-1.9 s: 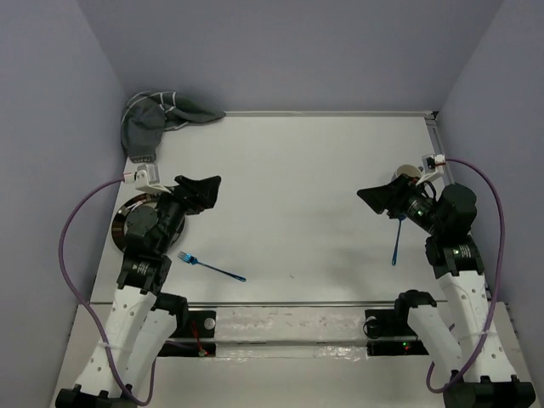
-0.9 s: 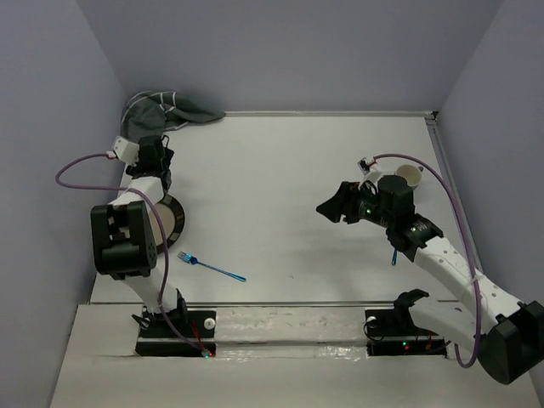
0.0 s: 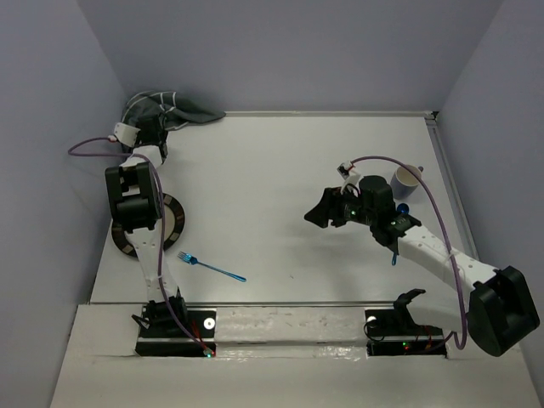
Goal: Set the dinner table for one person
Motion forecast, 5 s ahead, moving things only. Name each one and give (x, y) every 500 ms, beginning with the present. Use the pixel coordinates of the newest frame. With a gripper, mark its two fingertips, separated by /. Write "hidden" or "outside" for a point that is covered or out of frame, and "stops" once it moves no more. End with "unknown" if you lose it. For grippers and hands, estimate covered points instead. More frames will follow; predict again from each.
gray striped cloth placemat: (160, 119) (160, 119) (170, 123) (211, 150) (220, 164) (229, 176) (237, 185) (241, 190) (241, 190) (239, 190) (266, 182)
robot's left gripper: (152, 153)/(157, 136) (147, 151)/(151, 141) (164, 140)/(164, 140) (270, 158)/(270, 158) (247, 201)/(247, 201) (258, 224)/(258, 224) (265, 236)/(265, 236) (264, 243)/(264, 243) (261, 244)/(261, 244) (260, 244)/(260, 244) (260, 239)/(260, 239)
robot's right gripper: (303, 217)/(314, 214) (303, 217)/(313, 214) (304, 213)/(315, 210) (330, 186)/(344, 186) (319, 164)/(332, 165) (288, 158)/(301, 159) (292, 150)/(303, 152) (293, 147)/(299, 149) (291, 147)/(299, 150) (290, 151)/(290, 151) (335, 158)/(335, 158)

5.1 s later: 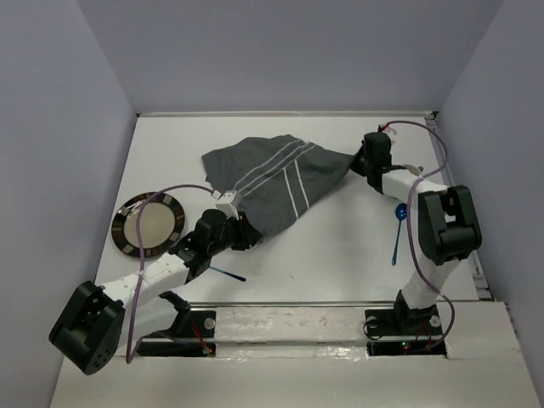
gray striped cloth placemat: (273, 180) (285, 179) (289, 180) (290, 180) (290, 180) (296, 179) (296, 184) (289, 181) (284, 124) (287, 148) (303, 171)
robot's left gripper: (258, 233)/(261, 233) (226, 227)/(242, 222) (246, 240)/(257, 231) (244, 236)/(252, 225) (240, 229)/(244, 223) (239, 213)/(239, 213) (220, 155)/(220, 155) (218, 105)/(218, 105) (204, 62)/(204, 62) (195, 190)/(213, 178) (210, 207)/(225, 197)
robot's right gripper: (348, 163)/(348, 163) (358, 181)/(358, 181) (363, 183)/(363, 183) (364, 184)/(364, 184) (363, 185)/(363, 185) (364, 183)/(364, 183) (393, 151)/(393, 151) (392, 96)/(392, 96) (386, 69)/(386, 69) (353, 202)/(353, 202) (357, 206)/(357, 206)

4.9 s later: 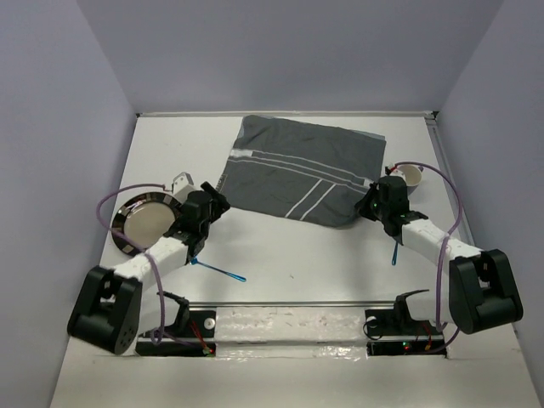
gray striped cloth placemat: (303, 171) (303, 171) (295, 175) (289, 184) (289, 192) stops
robot's left gripper: (206, 207)/(222, 196) (215, 200)/(221, 196) (211, 204)/(211, 204) (207, 216)/(207, 216) (205, 229)/(205, 229) (195, 232)/(211, 221) (174, 185)/(198, 177) (137, 179)/(169, 170) (130, 182)/(162, 173) stops
robot's right gripper: (356, 205)/(356, 205) (359, 205)/(359, 205) (361, 205)/(361, 205) (365, 220)/(365, 220) (368, 230)/(368, 230) (367, 226)/(375, 232) (335, 212)/(349, 217) (209, 205)/(221, 203) (186, 219)/(197, 218) (177, 222)/(180, 222) (178, 220)/(178, 220)

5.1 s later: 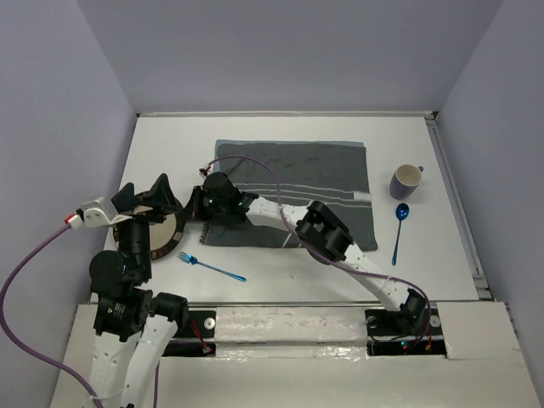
dark-rimmed plate: (149, 226) (188, 196) (278, 184) (294, 187) (288, 193) stops
purple mug: (405, 181) (405, 181) (405, 181) (405, 181) (405, 181) (405, 181) (405, 181) (405, 181) (387, 160) (358, 141) (357, 149)
robot's left gripper: (131, 181)/(163, 173) (118, 188)/(149, 174) (133, 182)/(165, 172) (136, 181)/(167, 172) (136, 181)/(168, 172) (138, 181)/(169, 172) (147, 180)/(178, 175) (151, 180)/(183, 177) stops
robot's right gripper: (179, 219)/(179, 219) (209, 195)/(209, 195) (312, 186)/(312, 186) (320, 194)/(320, 194) (312, 199)/(312, 199) (322, 185)/(337, 192) (392, 152)/(410, 161) (394, 170)/(399, 172) (381, 151)/(381, 151) (351, 136)/(351, 136) (349, 136)/(349, 136)

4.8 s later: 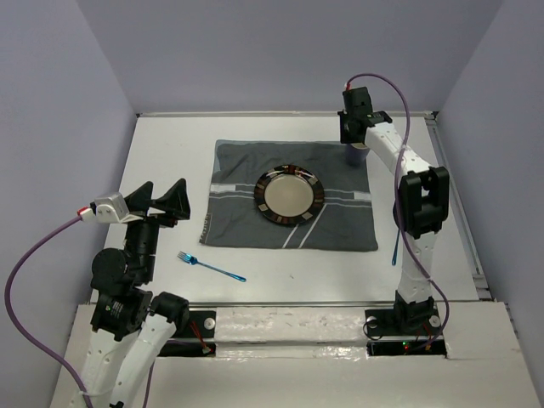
blue spoon: (399, 231) (399, 231) (399, 231) (399, 231) (398, 230) (375, 217) (348, 204) (334, 196) stops
robot's left gripper: (152, 180)/(183, 178) (151, 180)/(182, 178) (150, 181)/(181, 179) (151, 184)/(182, 183) (149, 185)/(180, 184) (150, 185)/(180, 185) (150, 185)/(181, 185) (154, 183)/(184, 182) (154, 182)/(185, 181) (150, 184)/(181, 180) (133, 189)/(165, 178)
robot's right gripper: (349, 138)/(349, 138) (346, 141)/(348, 141) (367, 146)/(380, 149) (396, 229)/(404, 235) (398, 230)/(400, 231) (405, 215)/(405, 215) (345, 203)/(345, 203) (336, 191)/(336, 191) (339, 195)/(342, 195) (292, 200)/(304, 197) (228, 271)/(236, 260)

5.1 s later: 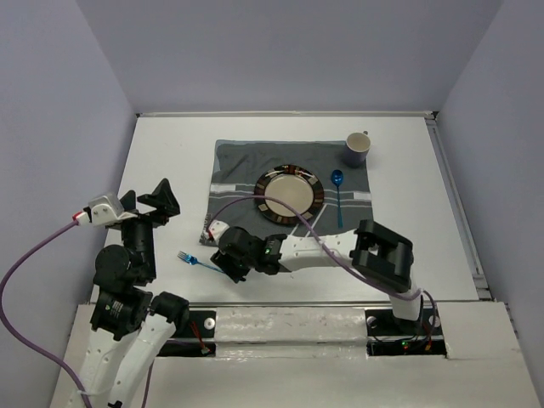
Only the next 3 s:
blue fork: (210, 267) (213, 259) (222, 238) (241, 197) stops
robot's left gripper: (133, 189)/(165, 178) (127, 190)/(159, 177) (123, 190)/(155, 177) (128, 189)/(159, 177) (128, 189)/(159, 177) (131, 186)/(162, 176) (147, 182)/(178, 176)
robot's right gripper: (227, 272)/(235, 261) (206, 266)/(206, 266) (221, 216)/(221, 216) (242, 195)/(242, 195) (240, 197)/(247, 198) (232, 185)/(259, 184) (334, 223)/(357, 216)

